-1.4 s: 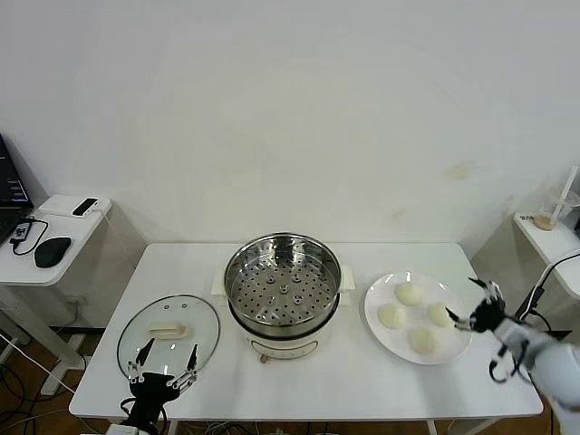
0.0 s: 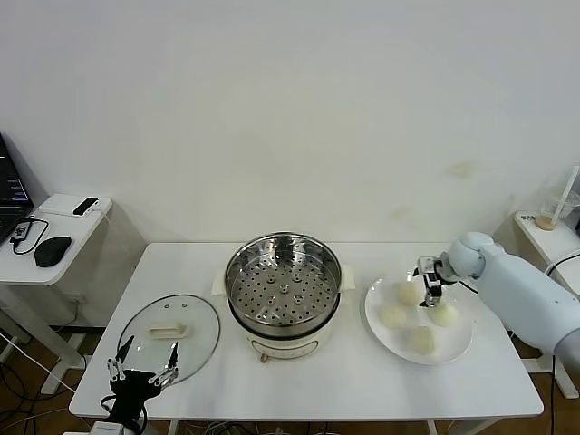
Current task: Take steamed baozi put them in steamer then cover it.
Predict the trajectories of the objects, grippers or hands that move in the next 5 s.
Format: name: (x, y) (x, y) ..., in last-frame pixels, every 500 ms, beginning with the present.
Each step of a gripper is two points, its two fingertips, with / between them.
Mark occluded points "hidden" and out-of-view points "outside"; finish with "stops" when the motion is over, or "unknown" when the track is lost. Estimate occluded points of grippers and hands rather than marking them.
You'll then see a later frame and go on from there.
white baozi: (409, 294) (409, 283) (409, 273) (393, 253) (344, 236) (295, 246) (279, 256) stops
robot's left gripper: (133, 338)/(176, 343) (133, 338)/(176, 344) (134, 337)/(176, 343) (138, 335)/(180, 341) (135, 336)/(177, 343) (128, 338)/(170, 345) (123, 336)/(166, 343) (121, 335)/(164, 341) (120, 328)/(164, 335) (124, 318)/(166, 327) (122, 318)/(164, 327)
robot's right gripper: (414, 279)/(419, 307) (412, 285)/(416, 306) (413, 270)/(417, 290) (388, 232)/(392, 254) (325, 223)/(334, 245) (279, 241)/(294, 259) (272, 248)/(290, 261) (269, 246)/(295, 264) (300, 226)/(322, 252) (390, 240)/(405, 272) (414, 279)/(424, 313)

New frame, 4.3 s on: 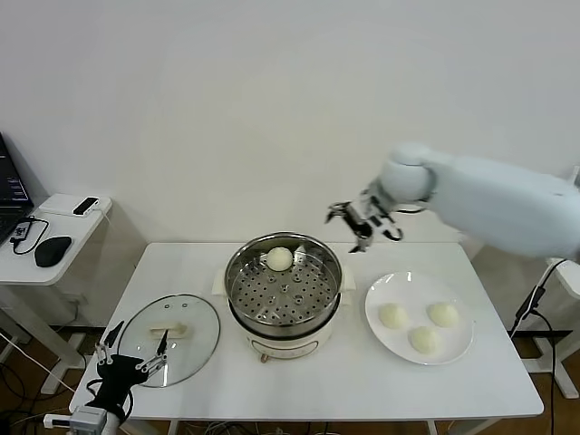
white baozi: (391, 315) (391, 315) (391, 315) (391, 315) (390, 313) (391, 310) (392, 272) (344, 241) (280, 256) (255, 277) (253, 280)
robot's left gripper: (124, 322)/(167, 330) (122, 318)/(165, 327) (118, 321)/(161, 329) (115, 321)/(158, 328) (114, 321)/(157, 328) (113, 320)/(156, 328) (117, 317)/(160, 325) (112, 317)/(155, 324) (113, 313)/(157, 320) stops
robot's right gripper: (356, 226)/(374, 257) (411, 264)/(422, 298) (408, 293)/(416, 326) (393, 298)/(400, 329) (389, 301)/(394, 329) (391, 301)/(396, 322) (393, 256)/(397, 278) (336, 227)/(340, 250) (277, 250)/(279, 274) (256, 269)/(256, 292) (257, 259)/(258, 291)

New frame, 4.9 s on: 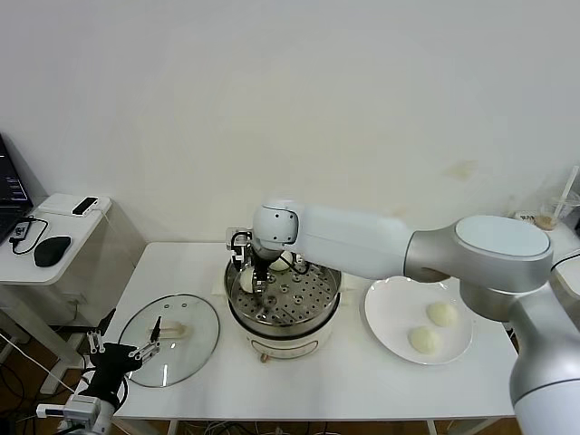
white baozi: (423, 340) (423, 340) (423, 340) (423, 340) (423, 340) (423, 340) (424, 339) (426, 323) (404, 275) (345, 248) (298, 268)
robot's left gripper: (115, 310)/(159, 317) (116, 310)/(159, 318) (124, 313)/(166, 322) (126, 317)/(168, 326) (125, 321)/(167, 329) (124, 320)/(166, 328) (124, 320)/(166, 327) (124, 319)/(166, 327) (127, 315)/(169, 324) (120, 318)/(163, 325) (113, 318)/(157, 325)
robot's right gripper: (256, 264)/(256, 293) (287, 241)/(293, 273) (376, 256)/(387, 288) (422, 294)/(433, 328) (430, 318)/(441, 352) (426, 326)/(437, 358) (425, 329)/(432, 355) (428, 320)/(434, 342) (408, 259)/(412, 282) (340, 229)/(347, 252) (286, 261)/(299, 281)

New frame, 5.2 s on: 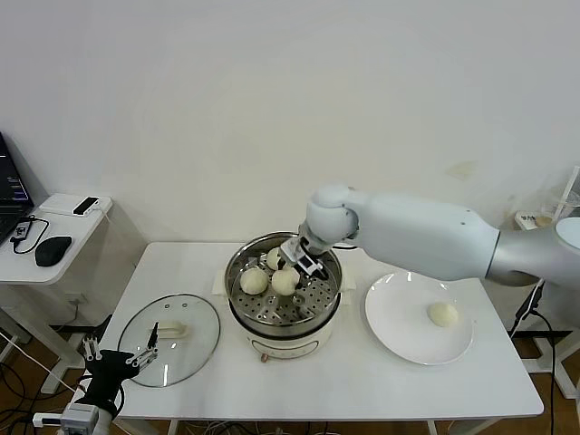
white baozi: (285, 281) (279, 301) stops
white baozi: (442, 314) (442, 314) (442, 314) (442, 314) (442, 314) (442, 314) (442, 314) (442, 314) (442, 314) (444, 309) (422, 273)
robot's right gripper: (281, 273)/(296, 291) (272, 293)/(290, 309) (269, 283)/(296, 306) (314, 247)/(334, 277) (407, 251)/(418, 283) (449, 282)/(456, 314) (455, 295)/(461, 326) (445, 300)/(451, 330) (444, 301)/(447, 327) (446, 301)/(449, 322) (428, 261)/(431, 283)

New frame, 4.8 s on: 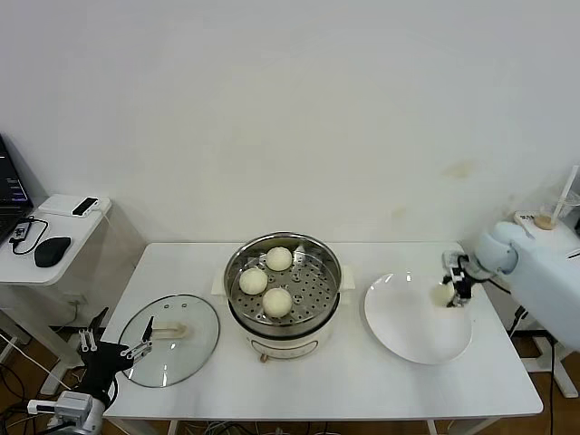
white baozi: (444, 294) (388, 241) (324, 245) (307, 266) (304, 277) stops
robot's left gripper: (107, 309)/(151, 318) (109, 307)/(153, 315) (112, 304)/(155, 313) (109, 301)/(152, 309) (107, 300)/(151, 308) (106, 300)/(150, 308) (110, 301)/(153, 309) (115, 302)/(157, 311) (114, 303)/(146, 323) (141, 319)/(153, 341) (160, 310)/(166, 332)
robot's right gripper: (443, 284)/(447, 306) (388, 231)/(390, 254) (328, 234)/(329, 258) (309, 256)/(308, 280) (311, 266)/(310, 290) (316, 248)/(315, 279) (331, 218)/(321, 252) (361, 207)/(334, 232) (462, 267)/(426, 272) (487, 319)/(449, 318) (488, 341)/(450, 339)

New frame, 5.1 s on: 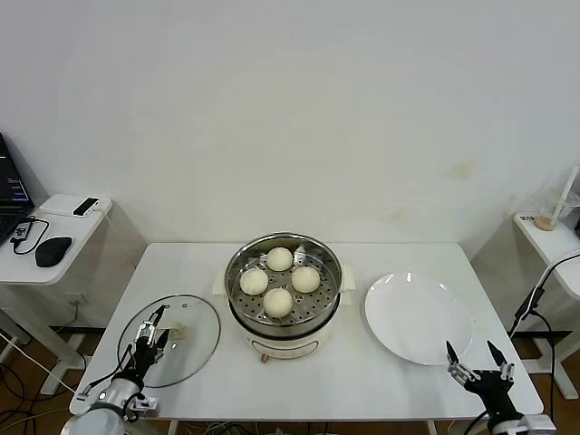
glass lid with cream handle: (169, 341) (169, 341) (164, 334) (143, 317) (141, 287) (189, 278) (248, 274) (275, 274) (281, 277) stops
robot's left gripper: (161, 307)/(168, 329) (163, 298)/(168, 318) (164, 303)/(167, 310) (143, 291)/(144, 293) (124, 255)/(125, 257) (184, 242)/(185, 244) (245, 237)/(246, 239) (281, 238)/(282, 240) (285, 243)/(286, 246) (286, 243)/(287, 249) (280, 241)/(286, 264)
robot's right gripper: (487, 342)/(448, 340) (485, 347)/(447, 346) (482, 345)/(443, 345) (475, 340)/(437, 341) (470, 342)/(432, 344) (473, 352)/(434, 355) (465, 359)/(427, 364) (459, 364)/(422, 370) (456, 365)/(419, 372) (453, 365)/(416, 372) (451, 366)/(415, 373)

